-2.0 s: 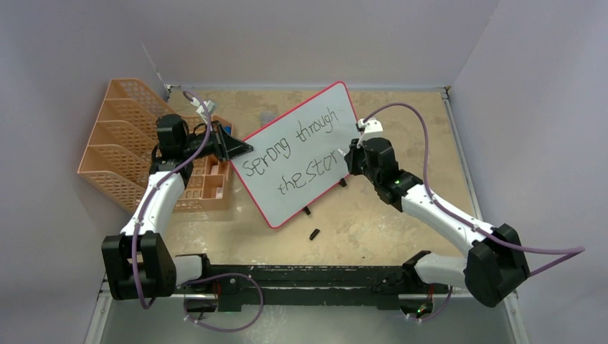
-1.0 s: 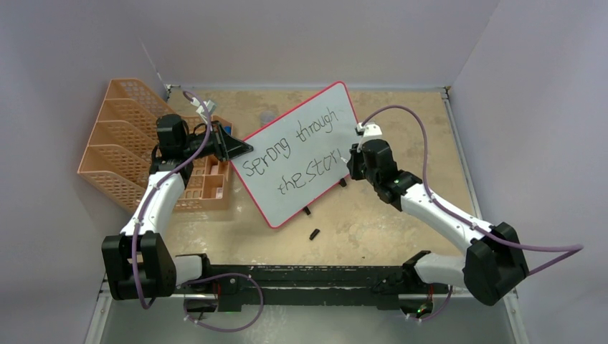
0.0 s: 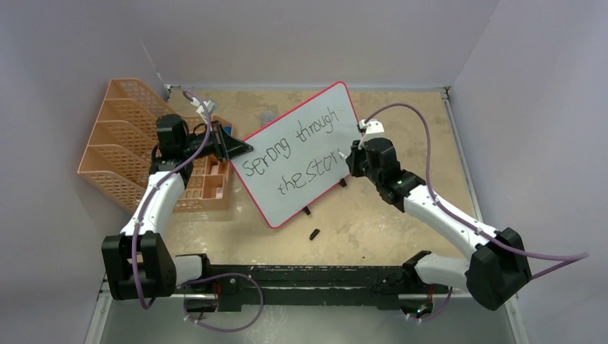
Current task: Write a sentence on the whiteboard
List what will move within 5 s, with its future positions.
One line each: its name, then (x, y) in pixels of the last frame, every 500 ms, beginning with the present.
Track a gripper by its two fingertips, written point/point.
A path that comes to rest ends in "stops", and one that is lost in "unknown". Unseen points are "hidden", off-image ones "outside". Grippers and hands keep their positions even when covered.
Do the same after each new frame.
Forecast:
white marker pen: (348, 160) (347, 157) (351, 154) (352, 158) (353, 159) (353, 158) (352, 156) (351, 154) (354, 151) stops

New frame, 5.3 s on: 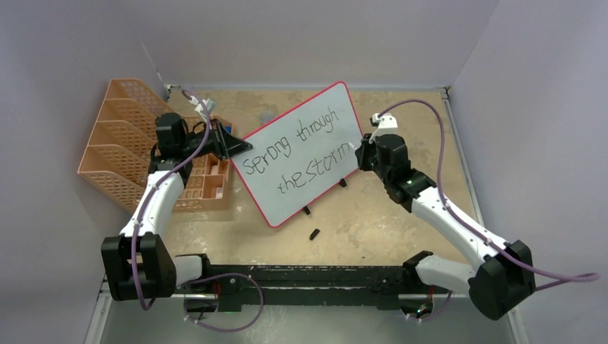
white marker pen: (357, 151) (363, 144) (370, 143) (378, 143) (388, 144) (392, 145) (392, 145) (391, 145) (390, 145) (384, 143) (367, 143)
black marker cap: (314, 234) (314, 234) (314, 234) (314, 234) (314, 234) (314, 234) (314, 234) (314, 234) (314, 228) (314, 205) (308, 162)
robot's left gripper: (250, 144)/(251, 144) (238, 129)/(247, 131) (246, 127)/(260, 132) (292, 167)/(306, 175) (317, 207)/(325, 213) (313, 224)/(319, 228) (314, 227)/(320, 231) (314, 230)/(318, 233) (315, 232)/(318, 233) (316, 194)/(319, 195) (304, 151)/(307, 149)
robot's right gripper: (358, 150)/(359, 150) (364, 145)/(365, 145) (369, 145)/(370, 145) (379, 143)/(381, 143) (392, 145)/(393, 145) (393, 146)/(394, 146) (393, 145)/(394, 145) (391, 145)/(393, 145) (391, 145)/(393, 145) (390, 143)/(392, 143) (372, 143)/(373, 142)

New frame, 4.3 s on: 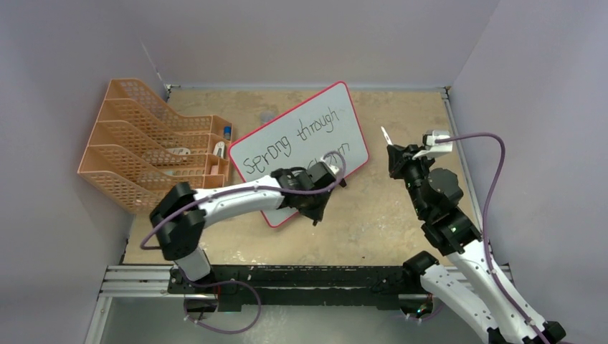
white marker pen: (390, 143) (373, 143) (351, 146) (330, 153) (330, 152) stops
black marker cap: (315, 220) (310, 177) (307, 145) (306, 135) (307, 135) (308, 134) (309, 134) (314, 135) (316, 128) (318, 131) (317, 133)
robot's left gripper: (318, 216)/(320, 218) (308, 161)/(310, 160) (301, 141)/(302, 139) (302, 130)/(302, 128) (301, 131)/(302, 129) (303, 131)/(303, 128) (305, 131)/(305, 129) (311, 133)/(312, 131) (325, 137)/(326, 137) (300, 124)/(307, 120) (306, 129)/(313, 126)
robot's right gripper: (391, 144)/(392, 144) (380, 142)/(382, 141) (356, 146)/(357, 146) (331, 156)/(332, 155) (334, 154)/(334, 153) (333, 154)/(334, 153) (333, 153)/(334, 153) (332, 150)/(333, 149) (332, 143)/(333, 143) (337, 149)/(337, 149) (335, 151)/(335, 151)

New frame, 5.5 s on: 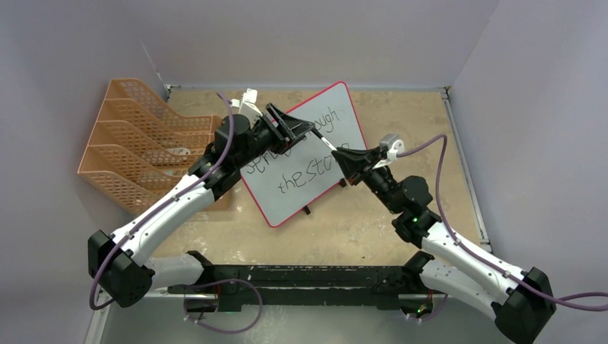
white marker pen: (333, 148) (330, 151) (327, 153) (327, 152) (328, 151) (333, 147) (352, 142) (380, 152) (389, 171) stops
black marker cap: (316, 132) (315, 135) (313, 137) (313, 135) (314, 133) (322, 131) (346, 125) (378, 138) (391, 159) stops
robot's left gripper: (304, 132)/(312, 124) (306, 134)/(314, 125) (310, 132)/(312, 129) (313, 131)/(314, 129) (315, 130)/(316, 129) (317, 129)/(318, 128) (312, 155)/(322, 147) (263, 152)/(282, 149) (224, 165)/(246, 162) (218, 169)/(242, 167) (205, 168)/(231, 167)
robot's right gripper: (334, 149)/(335, 148) (332, 150)/(333, 149) (327, 153)/(328, 152) (327, 152)/(328, 152) (327, 149)/(328, 148) (327, 147)/(329, 147) (349, 144)/(350, 144) (383, 151)/(384, 152) (393, 163)/(394, 164) (391, 164)/(394, 166) (390, 155)/(401, 162)

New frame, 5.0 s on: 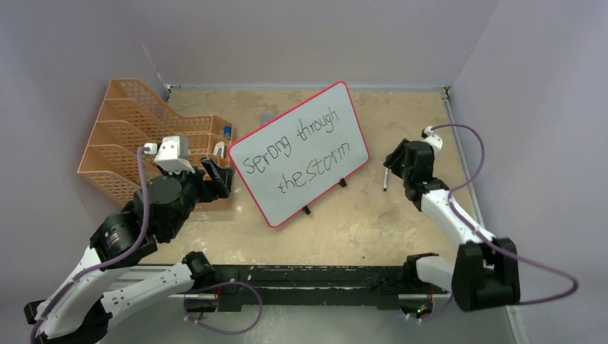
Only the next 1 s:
robot's left gripper: (206, 168)/(232, 167) (179, 170)/(207, 171) (169, 170)/(199, 171)
robot's right gripper: (389, 157)/(400, 163) (432, 116)/(457, 128) (430, 126)/(460, 138)

